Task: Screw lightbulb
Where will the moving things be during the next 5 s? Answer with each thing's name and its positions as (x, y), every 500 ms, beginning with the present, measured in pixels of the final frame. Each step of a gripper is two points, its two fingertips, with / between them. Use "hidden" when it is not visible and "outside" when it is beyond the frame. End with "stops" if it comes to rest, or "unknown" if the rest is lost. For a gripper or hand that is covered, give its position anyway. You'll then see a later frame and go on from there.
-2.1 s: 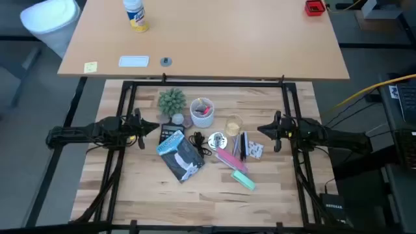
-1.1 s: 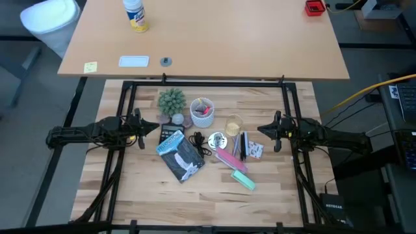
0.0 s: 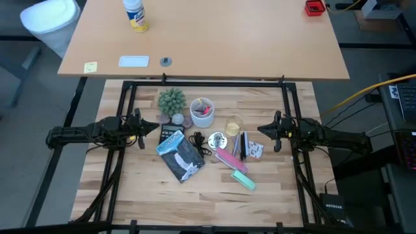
white pen holder cup: (202, 113) (202, 113) (202, 113) (202, 113) (202, 113) (202, 113) (202, 113) (204, 107) (217, 91) (225, 89) (225, 91)
robot's right gripper: (258, 129)/(258, 128) (259, 124)/(259, 124) (260, 125)/(260, 121) (255, 125)/(256, 117) (240, 120)/(242, 113) (217, 120)/(218, 112) (207, 122)/(205, 115) (209, 114)/(208, 109) (217, 96)/(217, 94) (225, 95)/(225, 94) (223, 101)/(223, 99)

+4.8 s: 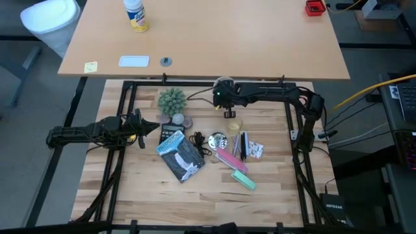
robot's left gripper: (159, 125)/(159, 125) (159, 125)/(159, 125) (159, 125)/(159, 125) (159, 125)/(159, 125) (159, 125)/(159, 125) (159, 125)/(159, 125) (159, 125)/(159, 125) (158, 120)/(158, 120) (169, 118)/(169, 118) (184, 116)/(184, 116) (174, 125)/(174, 125)
robot's right gripper: (223, 101)/(223, 99) (225, 100)/(225, 97) (223, 104)/(223, 101) (226, 98)/(226, 96) (227, 97)/(226, 95) (230, 97)/(229, 92) (231, 99)/(231, 91) (235, 96)/(236, 87) (245, 95)/(247, 85) (250, 102)/(252, 92) (253, 104)/(254, 94)

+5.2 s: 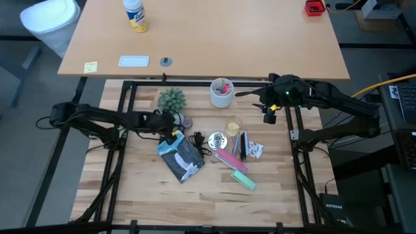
robot's left gripper: (174, 127)/(174, 127) (174, 128)/(174, 128) (173, 126)/(173, 126) (172, 123)/(172, 123) (169, 122)/(169, 122) (172, 122)/(172, 122) (173, 122)/(173, 122) (178, 119)/(179, 121) (176, 116)/(181, 123) (173, 119)/(179, 125) (172, 120)/(178, 126)

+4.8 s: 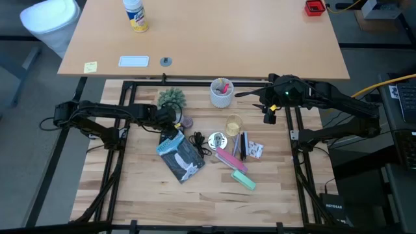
white light bulb: (177, 119) (178, 118) (183, 114) (189, 112) stops
green potted succulent: (172, 103) (172, 102) (172, 99) (173, 96) (173, 96) (173, 94) stops
blue and black flat package: (181, 157) (181, 157) (181, 157) (184, 164) stops
robot's left gripper: (168, 122)/(173, 128) (173, 119)/(179, 124) (178, 115)/(184, 121) (180, 112)/(185, 118) (180, 113)/(185, 119) (180, 114)/(185, 119) (181, 115)/(184, 118) (181, 115)/(184, 118) (184, 112)/(188, 117) (185, 115)/(188, 120) (187, 115)/(190, 119)

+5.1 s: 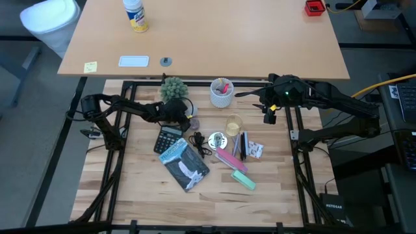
white light bulb: (192, 111) (192, 110) (193, 106) (200, 116) (204, 124) (209, 129) (217, 135) (220, 133) (219, 131) stops
robot's left gripper: (187, 115)/(190, 118) (188, 114)/(191, 117) (190, 109)/(193, 112) (199, 117)/(201, 121) (204, 128)/(205, 132) (206, 133)/(207, 138) (216, 137)/(217, 142) (219, 131)/(220, 136) stops
robot's right gripper: (253, 104)/(254, 94) (253, 104)/(254, 94) (253, 104)/(254, 94) (251, 105)/(253, 95) (245, 115)/(246, 106) (230, 126)/(229, 118) (225, 123)/(226, 116) (222, 124)/(223, 117) (221, 123)/(222, 117) (220, 124)/(221, 116) (227, 120)/(228, 112)

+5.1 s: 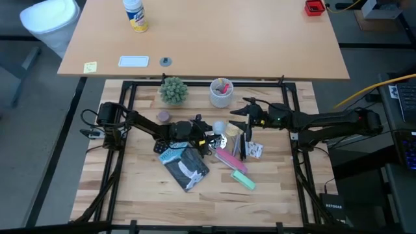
robot's right gripper: (229, 121)/(231, 113) (224, 126)/(226, 118) (221, 129)/(222, 121) (221, 134)/(222, 126) (219, 130)/(221, 122) (225, 129)/(227, 121) (221, 130)/(223, 123) stops

